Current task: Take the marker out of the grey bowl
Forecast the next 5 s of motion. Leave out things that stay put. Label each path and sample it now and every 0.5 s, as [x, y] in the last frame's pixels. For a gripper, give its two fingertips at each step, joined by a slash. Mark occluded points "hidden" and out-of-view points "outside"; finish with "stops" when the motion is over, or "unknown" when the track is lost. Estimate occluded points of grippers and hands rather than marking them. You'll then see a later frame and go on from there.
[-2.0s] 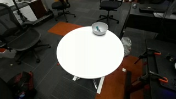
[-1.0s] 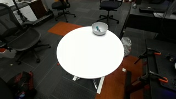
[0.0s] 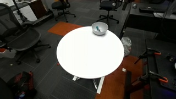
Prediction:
gripper: [123, 10]/[114, 10] [118, 13]/[108, 13] [112, 14]/[103, 14] [108, 16]/[100, 17] [105, 20]/[97, 21] [104, 23]/[96, 25] [103, 25]/[95, 27] [102, 26]/[95, 28] [101, 28]/[95, 29] [99, 29]/[96, 29] [98, 28]/[97, 29]

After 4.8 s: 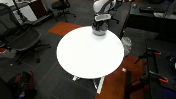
teal marker: [99, 29] [99, 27] [98, 26] [97, 25] [95, 28] [91, 34] [87, 41] [82, 45] [82, 48] [81, 49] [81, 50]
gripper: [99, 29]/[97, 29] [98, 25]/[97, 25] [98, 19]/[96, 19] [95, 19]/[94, 19] [90, 24]/[89, 25] [87, 31]/[85, 32] [83, 37]/[82, 38] [81, 41]/[79, 41] [81, 44]/[79, 44] [81, 45]/[79, 46] [83, 42]/[75, 44]

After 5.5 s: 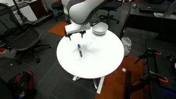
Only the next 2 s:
gripper: [81, 37]/[71, 40] [86, 32]/[75, 35] [95, 27]/[84, 31] [106, 22]/[96, 26] [112, 18]/[104, 22]

